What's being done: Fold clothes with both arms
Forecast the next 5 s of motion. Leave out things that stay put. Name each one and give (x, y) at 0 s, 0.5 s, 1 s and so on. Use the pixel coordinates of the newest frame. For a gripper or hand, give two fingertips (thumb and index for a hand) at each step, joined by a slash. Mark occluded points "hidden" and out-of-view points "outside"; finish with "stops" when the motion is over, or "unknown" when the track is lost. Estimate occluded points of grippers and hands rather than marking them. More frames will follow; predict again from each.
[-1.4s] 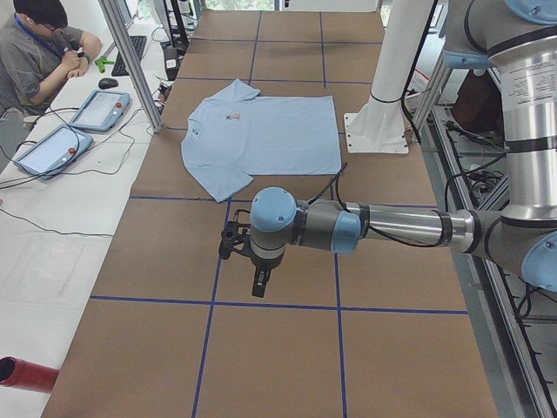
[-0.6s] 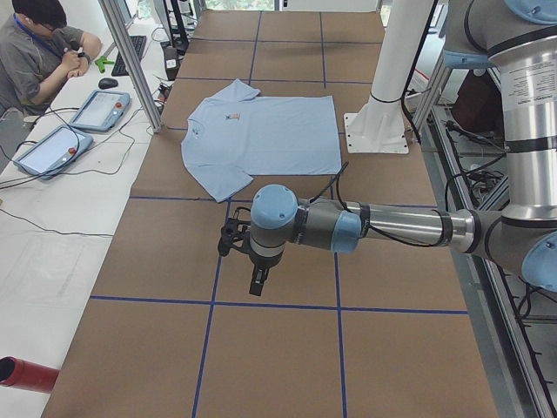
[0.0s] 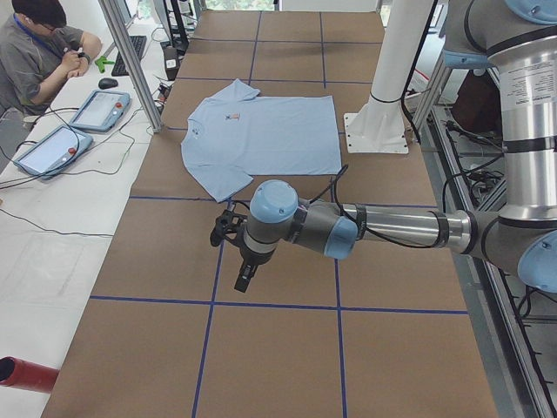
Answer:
robot's left gripper: (240, 284)/(253, 256) (197, 246)/(220, 224) (192, 236)/(217, 216) stops
robot's right gripper: (275, 6)/outside (260, 6)/outside (240, 35)/(239, 28) (231, 68)/(232, 62) (233, 81)/(234, 75) (236, 85)/(237, 80) (236, 85)/(236, 81) (232, 84)/(232, 83) (224, 88)/(224, 88) (225, 103)/(225, 103) (221, 107)/(221, 107)

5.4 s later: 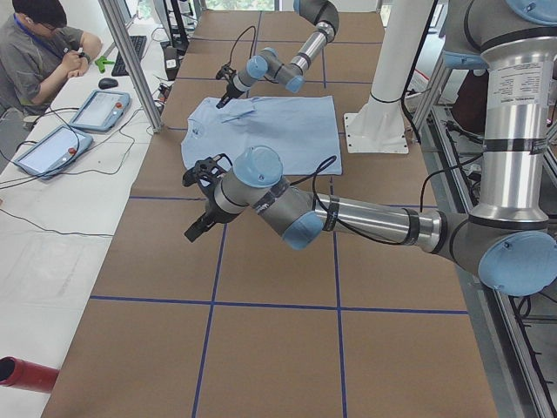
human hand on the left: (76, 55)/(79, 57) (76, 55)/(79, 57) (76, 55)/(79, 57) (76, 55)/(79, 57) (76, 55)/(79, 57) (63, 45)/(67, 45) (40, 27)/(44, 22) (32, 20)/(36, 13) stops
robot's left gripper: (192, 235)/(217, 216) (187, 221)/(211, 202) (189, 191)/(205, 171) (202, 183)/(205, 168) (209, 195)/(212, 183) (215, 199)/(217, 188) (216, 202)/(217, 191) (216, 199)/(217, 193) (213, 183)/(213, 183) (220, 157)/(220, 156) (223, 148)/(223, 147)
robot's right gripper: (219, 108)/(222, 104) (213, 87)/(217, 76) (219, 39)/(219, 31) (229, 20)/(228, 13) stops

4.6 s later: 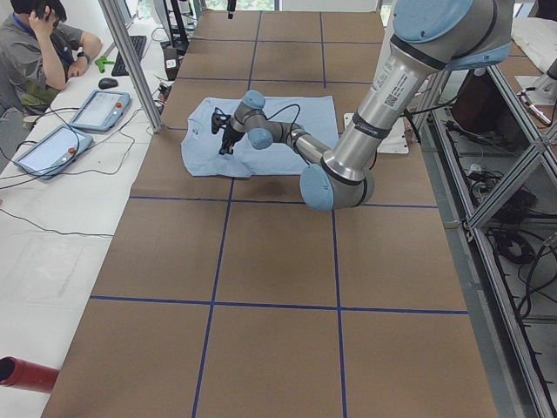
human hand on the left: (30, 19)/(35, 10) (30, 19)/(34, 10) (29, 19)/(33, 10) (28, 18)/(32, 10) (28, 19)/(33, 10) (28, 19)/(33, 10) (27, 19)/(33, 10) (27, 19)/(32, 10) (27, 19)/(32, 10) (33, 22)/(38, 15) (67, 39)/(74, 41)
robot's left gripper: (221, 154)/(221, 154) (223, 148)/(223, 147) (226, 148)/(227, 139) (244, 138)/(248, 121) (275, 138)/(278, 120) (315, 153)/(313, 135) (332, 170)/(329, 158) (334, 176)/(331, 164) (337, 175)/(334, 164) (337, 172)/(336, 167) (337, 166)/(337, 166)
robot's right gripper: (231, 20)/(230, 13) (231, 21)/(230, 13) (233, 25)/(233, 18) (254, 45)/(255, 37) (286, 70)/(290, 64) (311, 77)/(315, 73) (315, 79)/(319, 74) stops

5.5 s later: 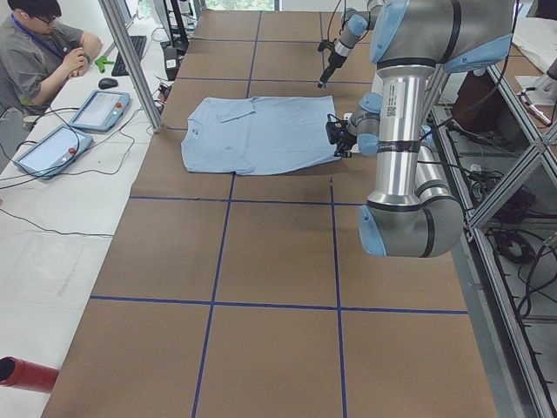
light blue t-shirt: (260, 136) (259, 135) (259, 135) (259, 135) (259, 135) (261, 133) (269, 126) (263, 126) (255, 128) (250, 129) (247, 131)
human hand on the left: (78, 50)/(84, 53) (81, 53)/(88, 56) (82, 55)/(90, 58) (65, 39)/(67, 41) (47, 23)/(45, 24) (29, 19)/(23, 19) (9, 44)/(3, 41) (9, 45)/(3, 41) (10, 45)/(4, 41) (9, 49)/(3, 45) (9, 50)/(3, 47)
robot's left gripper: (336, 155)/(336, 155) (332, 148)/(332, 148) (331, 148)/(330, 147) (331, 148)/(330, 148) (330, 149)/(330, 148) (331, 148)/(331, 148) (344, 126)/(344, 126) (332, 104)/(332, 103) (295, 104)/(295, 104) (260, 117)/(260, 116) (232, 137)/(232, 137)
robot's right gripper: (319, 88)/(324, 83) (323, 96)/(327, 91) (327, 98)/(331, 94) (327, 100)/(331, 96) (329, 100)/(330, 99) (330, 94)/(330, 94) (337, 67)/(338, 67) (321, 53)/(321, 53) (289, 48)/(289, 48) (257, 56)/(257, 56) (238, 73)/(238, 72)

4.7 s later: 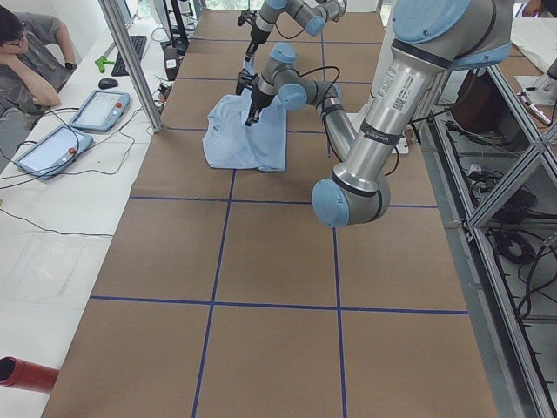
human hand on the left: (9, 50)/(3, 47) (9, 50)/(3, 47) (9, 50)/(3, 47) (9, 50)/(3, 47) (9, 50)/(3, 46) (9, 49)/(3, 46) (43, 68)/(38, 76) (40, 84)/(39, 92) (35, 99)/(37, 108) (37, 101)/(38, 109) (38, 103)/(40, 110)
robot's left gripper: (247, 125)/(248, 125) (224, 145)/(225, 144) (217, 155)/(217, 155) (210, 156)/(210, 156) (211, 160)/(212, 155) (220, 158)/(226, 144) (251, 168)/(256, 151) (261, 175)/(264, 164) (267, 175)/(269, 166) (268, 172)/(269, 170) (265, 174)/(265, 174)
robot's right gripper: (247, 62)/(247, 62) (235, 79)/(235, 78) (235, 86)/(235, 85) (235, 87)/(235, 86) (234, 90)/(236, 86) (231, 84)/(236, 73) stops

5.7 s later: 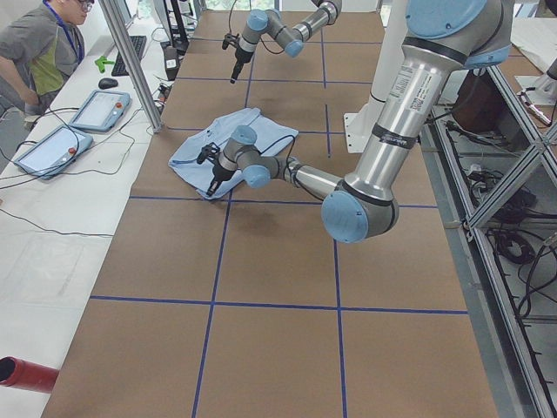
light blue t-shirt: (230, 152) (223, 156) (218, 161) (218, 161) (218, 161) (218, 161) (218, 161) (218, 161) (218, 161) (227, 155) (237, 149)
human hand on the left: (37, 98)/(37, 105) (33, 94)/(33, 102) (30, 91)/(30, 98) (30, 91)/(30, 99) (29, 91)/(30, 99) (28, 91)/(30, 98) (28, 90)/(30, 98) (28, 90)/(31, 98) (29, 90)/(31, 98) (27, 86)/(30, 94) (25, 83)/(28, 91)
robot's left gripper: (210, 194)/(211, 194) (172, 195)/(173, 195) (176, 188)/(184, 179) (180, 186)/(192, 172) stops
robot's right gripper: (233, 84)/(237, 73) (233, 84)/(237, 73) (236, 91)/(243, 84) (242, 110)/(251, 105) (249, 120)/(257, 115) (248, 122)/(255, 116) (248, 123)/(254, 118) (249, 123)/(254, 118) (249, 123)/(253, 120) (251, 120)/(251, 120) (276, 110)/(276, 109)

